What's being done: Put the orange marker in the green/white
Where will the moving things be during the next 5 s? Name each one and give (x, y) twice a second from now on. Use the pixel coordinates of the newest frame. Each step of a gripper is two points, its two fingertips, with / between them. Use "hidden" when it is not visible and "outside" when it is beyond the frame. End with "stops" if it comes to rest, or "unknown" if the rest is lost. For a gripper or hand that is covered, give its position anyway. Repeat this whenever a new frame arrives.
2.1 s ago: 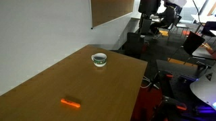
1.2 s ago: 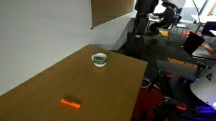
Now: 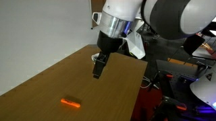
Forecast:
orange marker: (71, 103) (71, 103) (71, 103) (71, 103) (71, 103) (71, 103) (71, 103) (71, 103) (70, 102) (70, 102) (72, 82)
gripper: (102, 63)/(96, 76) (94, 78)/(88, 94) (93, 77)/(87, 93) (85, 82)/(78, 98) (80, 89)/(72, 105) (78, 92)/(70, 107) (77, 94)/(68, 108) (71, 98)/(66, 106) (69, 100)/(68, 103) (67, 100)/(66, 103) (61, 81)/(59, 83)

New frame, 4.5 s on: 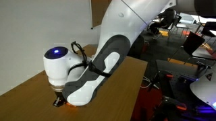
orange marker: (70, 102) (72, 81) (75, 60) hidden hidden hidden hidden hidden hidden hidden (102, 41)
gripper: (67, 100)/(65, 102) (61, 79)/(59, 81) (71, 57)/(69, 59) (79, 42)/(77, 43) (88, 42)/(86, 43) (95, 39)/(93, 40) (101, 33)/(99, 34) (103, 32)/(101, 33) (104, 32)/(102, 33) (105, 34)/(102, 34) (103, 36)/(101, 36)

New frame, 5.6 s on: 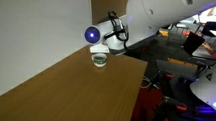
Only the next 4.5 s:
gripper: (103, 37)/(101, 37) (102, 39)/(100, 39) (103, 42)/(101, 42) (103, 44)/(100, 44) (104, 43)/(95, 44) (104, 35)/(92, 35) (101, 33)/(89, 34) (98, 35)/(86, 36) (94, 37)/(82, 40) (94, 42)/(82, 46)

